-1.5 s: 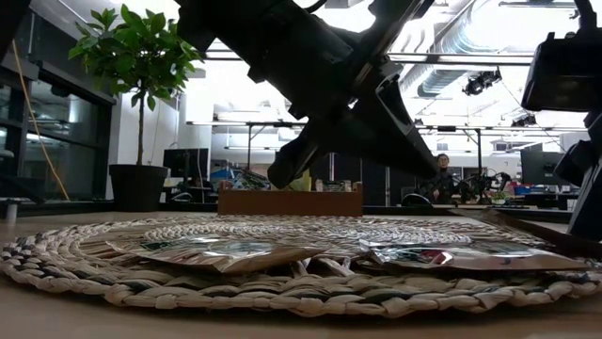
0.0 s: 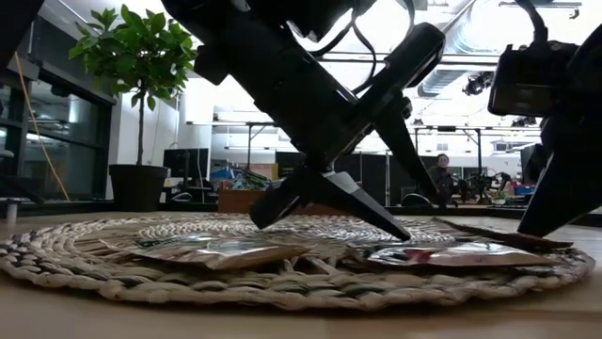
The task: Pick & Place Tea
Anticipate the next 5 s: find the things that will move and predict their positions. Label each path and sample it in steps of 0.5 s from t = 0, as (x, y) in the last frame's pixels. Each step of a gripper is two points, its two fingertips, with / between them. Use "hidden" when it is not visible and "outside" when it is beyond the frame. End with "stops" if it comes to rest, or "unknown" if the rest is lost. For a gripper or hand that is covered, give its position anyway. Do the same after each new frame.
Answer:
tan tea packet: (500, 234) (504, 233) (508, 231) (507, 229) (503, 229) (481, 199) (414, 120) (352, 93) (330, 112) (330, 145) (329, 166)
robot's left gripper: (411, 237)/(445, 208) (420, 228)/(453, 197) (433, 219)/(466, 185) (447, 204)/(450, 201) (445, 205)/(445, 205) (444, 178)/(444, 178) (397, 86)/(397, 86) (344, 68)/(344, 68) (322, 102)/(322, 102) (322, 138)/(322, 138) (322, 158)/(322, 158)
robot's right gripper: (525, 239)/(525, 239) (527, 249)/(527, 249) (523, 249)/(523, 249) (524, 250)/(524, 250) (526, 229)/(526, 229) (541, 43)/(541, 43) outside outside (588, 42)/(588, 42) (548, 56)/(548, 56) (536, 65)/(536, 65)

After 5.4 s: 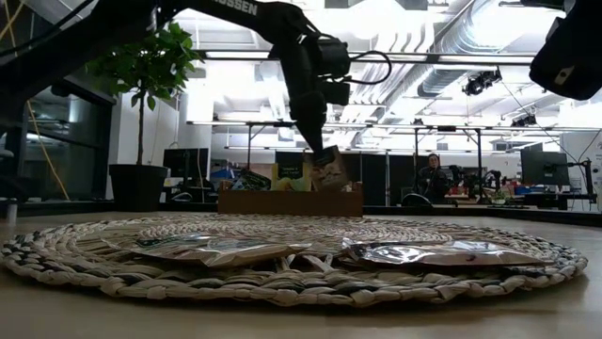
tan tea packet: (327, 169) (331, 196) stops
tan tea packet: (442, 253) (442, 253) (442, 253) (442, 253) (442, 253) (442, 253) (442, 253) (442, 253) (442, 253) (442, 251) (437, 241)
robot's left gripper: (321, 157)/(321, 157) (321, 157)/(321, 157) (324, 147)/(324, 147) (348, 111)/(348, 111) (373, 71)/(373, 71) (403, 1)/(403, 1) (401, 107)/(401, 107) (331, 121)/(331, 121) (358, 120)/(358, 120) (357, 121)/(357, 121) (349, 133)/(349, 133)
robot's right gripper: (538, 66)/(538, 66) (542, 67)/(542, 67) (547, 73)/(547, 73) (565, 62)/(565, 62) (584, 21)/(584, 21) outside outside (578, 65)/(578, 65) (510, 162)/(510, 162) (520, 246)/(520, 246) (544, 301)/(544, 301)

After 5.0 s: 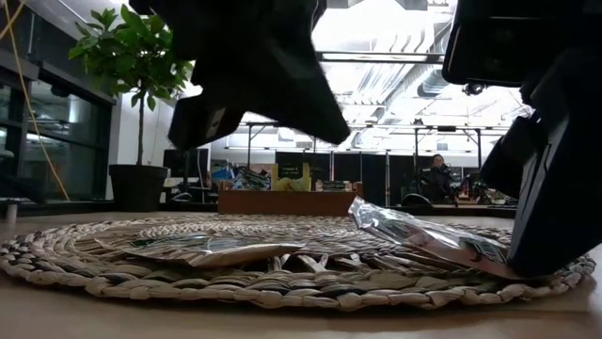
tan tea packet: (437, 241) (437, 241) (437, 241) (440, 253) (443, 253) (451, 204) (390, 111) (350, 101) (327, 118) (321, 140) (324, 156)
robot's left gripper: (349, 133)/(349, 133) (316, 226)/(355, 192) (384, 242)/(445, 178) (378, 253)/(403, 231) (391, 242)/(391, 241) (405, 195)/(405, 195) (392, 73)/(392, 73) (342, 85)/(342, 85) (323, 111)/(323, 111) (312, 136)/(312, 136) (327, 141)/(327, 141)
robot's right gripper: (544, 301)/(544, 301) (545, 304)/(545, 304) (544, 305)/(544, 305) (545, 305)/(545, 305) (557, 270)/(557, 270) outside outside outside outside (503, 158)/(503, 158) (481, 161)/(481, 161)

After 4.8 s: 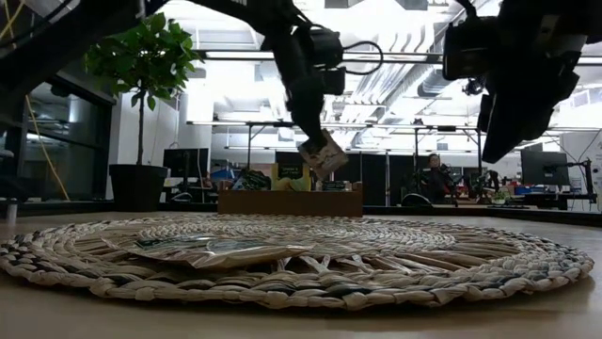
tan tea packet: (323, 154) (326, 159) (330, 175) (332, 189) stops
robot's left gripper: (321, 144)/(321, 144) (323, 152)/(323, 152) (325, 153)/(325, 153) (325, 154)/(326, 153) (321, 141)/(321, 141) (331, 112)/(331, 112) (385, 80)/(385, 80) (373, 84)/(373, 84) (186, 106)/(186, 106) (47, 152)/(47, 152) (85, 143)/(85, 143)
robot's right gripper: (487, 160)/(487, 160) (480, 161)/(480, 161) (479, 161)/(479, 161) (480, 161)/(480, 161) (479, 160)/(479, 160) (500, 146)/(500, 146) outside outside outside (331, 75)/(331, 75) (258, 157)/(258, 157)

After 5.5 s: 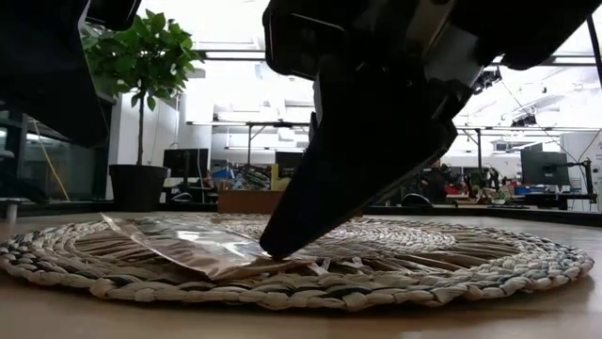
tan tea packet: (203, 246) (211, 234) (215, 229) (218, 229) (229, 236) (246, 214) (233, 188) (247, 177) (252, 174) (280, 195) (310, 164)
round woven placemat: (294, 254) (294, 254) (294, 254) (296, 255) (305, 261) stops
robot's left gripper: (97, 140)/(97, 140) (146, 134)/(148, 132) (115, 227)/(160, 181) (157, 249)/(185, 222) (173, 242)/(174, 241) (192, 212)/(192, 212) (176, 182)/(176, 182) (198, 168)/(198, 168) (200, 169)/(200, 168) (223, 132)/(226, 125) (216, 73)/(217, 64)
robot's right gripper: (274, 248)/(274, 248) (291, 265)/(291, 265) (299, 271)/(299, 271) (300, 273)/(300, 273) (331, 261)/(331, 261) (315, 119)/(312, 127) (326, 103)/(307, 143) (282, 85)/(272, 122) (277, 109)/(277, 110) (297, 136)/(297, 136) (319, 108)/(319, 108)

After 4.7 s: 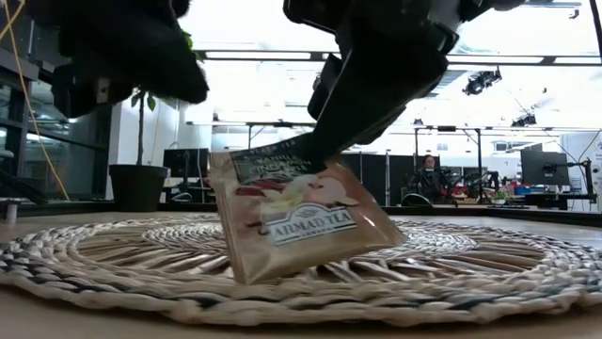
tan tea packet: hidden hidden (332, 198) (332, 198) (332, 198) (332, 198) (336, 198) (343, 199) stops
tan tea packet: hidden hidden (334, 193) (334, 193) (334, 193) (334, 194) (338, 196) (345, 198) stops
tan tea packet: (299, 208) (317, 135) (330, 78) (331, 109) (331, 140) (333, 170) (337, 190) (344, 196) stops
robot's left gripper: (200, 114)/(204, 107) (241, 86)/(242, 79) (214, 92)/(213, 87) (183, 91)/(182, 87) (168, 60)/(167, 57) (167, 69)/(167, 68) stops
robot's right gripper: (312, 150)/(312, 150) (313, 36)/(313, 36) (341, 51)/(341, 51) (328, 79)/(328, 79) (338, 113)/(338, 113) (337, 154)/(337, 154) (344, 174)/(344, 174) (350, 178)/(350, 178) (351, 172)/(351, 172) (349, 161)/(349, 161) (351, 173)/(351, 173)

